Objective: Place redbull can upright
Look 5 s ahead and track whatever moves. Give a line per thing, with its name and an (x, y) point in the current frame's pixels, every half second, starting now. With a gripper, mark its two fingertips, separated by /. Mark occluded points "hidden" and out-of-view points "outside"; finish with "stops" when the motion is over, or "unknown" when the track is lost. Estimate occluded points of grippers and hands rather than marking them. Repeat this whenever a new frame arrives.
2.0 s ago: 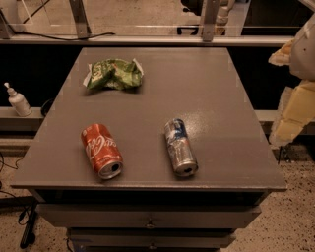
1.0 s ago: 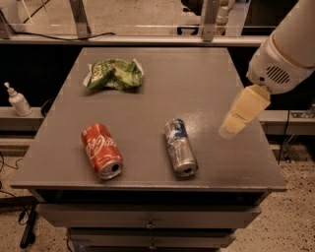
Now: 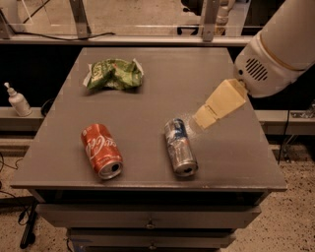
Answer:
blue and silver Red Bull can: (181, 147) (181, 147) (181, 147) (181, 147) (181, 147) (181, 147) (181, 147) (183, 147) (189, 145) (201, 127) (205, 117)
robot gripper with yellow fingers: (193, 127)/(238, 72) (189, 129)/(235, 76) (173, 138)/(224, 89) (149, 146)/(220, 110) (139, 155)/(217, 127) (138, 162)/(216, 139) (144, 163)/(215, 142) (155, 160)/(211, 143) (175, 154)/(204, 144) (187, 137)/(215, 127) (191, 125)/(220, 117)

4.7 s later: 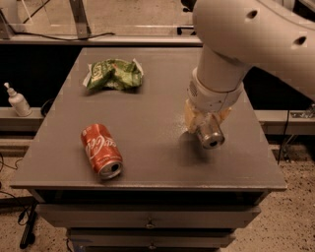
blue and silver Red Bull can: (205, 122) (206, 115) (207, 109) (202, 107) (199, 98) (200, 92) (203, 94) (201, 96) (199, 102) (209, 99) (223, 95)
robot gripper with yellow fingers: (191, 131)/(219, 122) (191, 122)/(220, 115) (192, 114)/(221, 108) (188, 111)/(217, 108) (185, 98)/(213, 101) (185, 87)/(213, 95) (190, 85)/(216, 101) (188, 86)/(213, 104) (187, 92)/(205, 115) (196, 91)/(213, 115) (207, 87)/(224, 112)

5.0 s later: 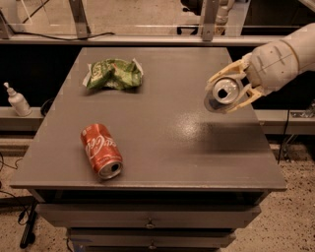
blue and silver Red Bull can: (223, 95) (221, 90) (217, 89) (215, 91) (220, 95) (226, 100) (236, 107) (242, 119) (241, 132) (235, 138) (235, 138)
robot gripper with yellow fingers: (207, 87)/(224, 112) (205, 81)/(221, 108) (203, 80)/(216, 108) (203, 81)/(214, 109) (212, 80)/(220, 113) (222, 82)/(226, 118) (233, 87)/(233, 125) (236, 101)/(236, 136) (232, 117)/(234, 149) (224, 125)/(228, 154) (223, 127)/(227, 153)

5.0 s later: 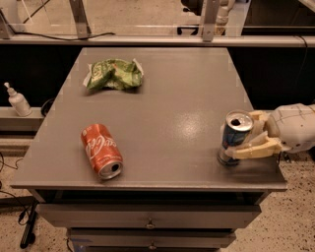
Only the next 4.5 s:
blue and silver Red Bull can: (235, 138) (241, 136) (245, 137) stops
robot gripper with yellow fingers: (223, 127)/(227, 153) (228, 126)/(231, 151) (231, 128)/(234, 151) (230, 129)/(234, 152) (229, 127)/(233, 157) (238, 113)/(250, 180) (244, 108)/(259, 186) (250, 99)/(267, 177) (260, 75)/(279, 154) (268, 55)/(287, 135)

